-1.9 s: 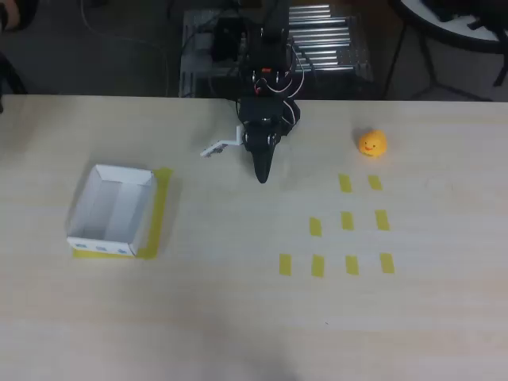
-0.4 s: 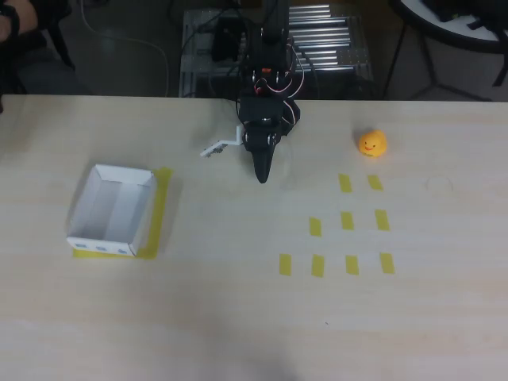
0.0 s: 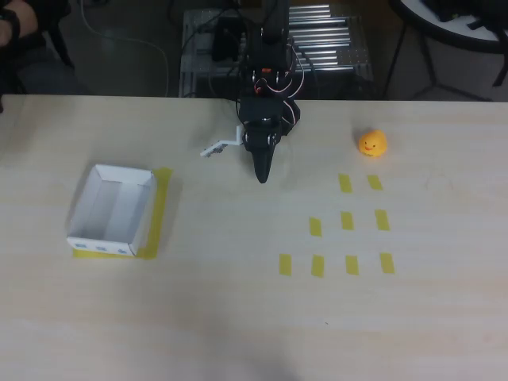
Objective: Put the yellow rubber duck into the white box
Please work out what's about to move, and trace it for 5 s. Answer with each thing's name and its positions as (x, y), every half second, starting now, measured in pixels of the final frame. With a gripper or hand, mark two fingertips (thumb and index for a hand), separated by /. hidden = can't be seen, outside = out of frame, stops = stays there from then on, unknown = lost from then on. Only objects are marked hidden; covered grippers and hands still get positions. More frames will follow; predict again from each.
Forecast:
human hand: outside outside outside outside outside outside outside (30, 125)/(39, 110) (39, 125)/(50, 111) (44, 131)/(56, 117) (43, 136)/(54, 124)
gripper: (264, 184)/(264, 184) (264, 184)/(264, 184) (261, 181)/(261, 181) (256, 169)/(254, 170) (257, 158)/(256, 168) (311, 148)/(344, 164) (353, 135)/(403, 150) (360, 132)/(403, 141) (352, 130)/(390, 138) (355, 134)/(391, 143) (358, 139)/(388, 147)

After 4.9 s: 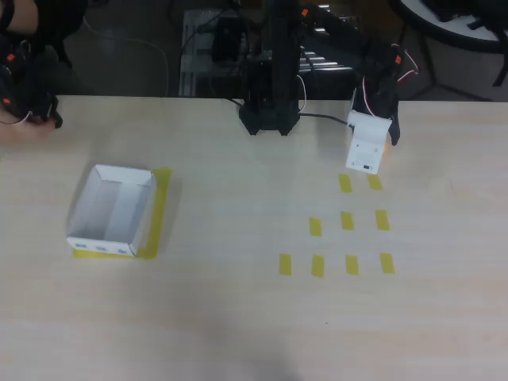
yellow rubber duck: (372, 144) hidden hidden (393, 141) (293, 141) (176, 114) (121, 156) (117, 171) (113, 185) (114, 196) (114, 201)
human hand: (43, 135)/(55, 124) (42, 141)/(52, 127) (49, 134)/(45, 115) outside outside outside outside outside outside outside outside
gripper: (357, 138)/(389, 146) (357, 142)/(382, 149) (360, 142)/(368, 144) (385, 142)/(394, 144) (287, 144)/(289, 144) (172, 114)/(168, 110) (122, 152)/(115, 151) (123, 165)/(115, 166) (115, 178)/(107, 180) (113, 180)/(88, 186) (114, 181)/(113, 181)

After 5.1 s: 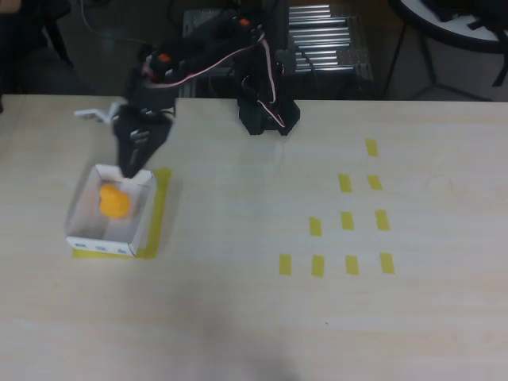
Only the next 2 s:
gripper: (127, 180)/(126, 180) (247, 170)/(247, 170) (269, 184)/(269, 184) stops

